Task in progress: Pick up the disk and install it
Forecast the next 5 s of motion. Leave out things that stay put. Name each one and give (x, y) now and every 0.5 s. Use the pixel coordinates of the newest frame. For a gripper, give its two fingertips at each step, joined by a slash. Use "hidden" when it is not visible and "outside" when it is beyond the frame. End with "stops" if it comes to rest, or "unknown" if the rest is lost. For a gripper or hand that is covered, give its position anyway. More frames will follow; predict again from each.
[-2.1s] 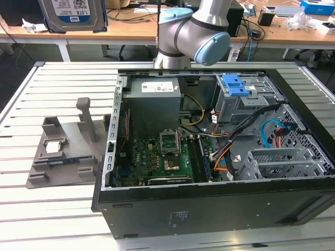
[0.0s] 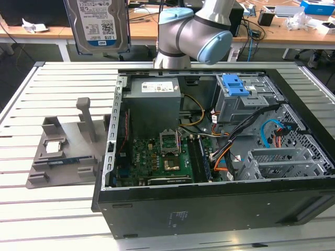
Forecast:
hard disk in blue caddy: (97, 13) (102, 16) (106, 20) (111, 23) (117, 27) (123, 30) (129, 32) (131, 36) (132, 39) (133, 42) (134, 44)
gripper: outside outside/(90, 1) outside/(95, 5) (101, 5)/(101, 11) (107, 10)/(107, 16) (114, 12)/(114, 18) (120, 15)/(121, 21) (123, 19)/(123, 25) (124, 22)/(125, 29) (125, 25)/(126, 31) (125, 27)/(126, 34)

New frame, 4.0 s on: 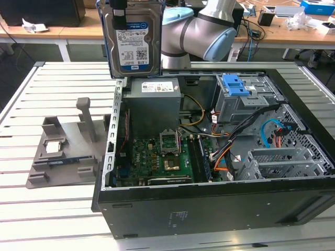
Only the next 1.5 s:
hard disk in blue caddy: (132, 39) (133, 42) (134, 44) (134, 46)
gripper: (124, 22)/(125, 29) (125, 25)/(126, 31) (125, 27)/(126, 34) (126, 30)/(127, 37)

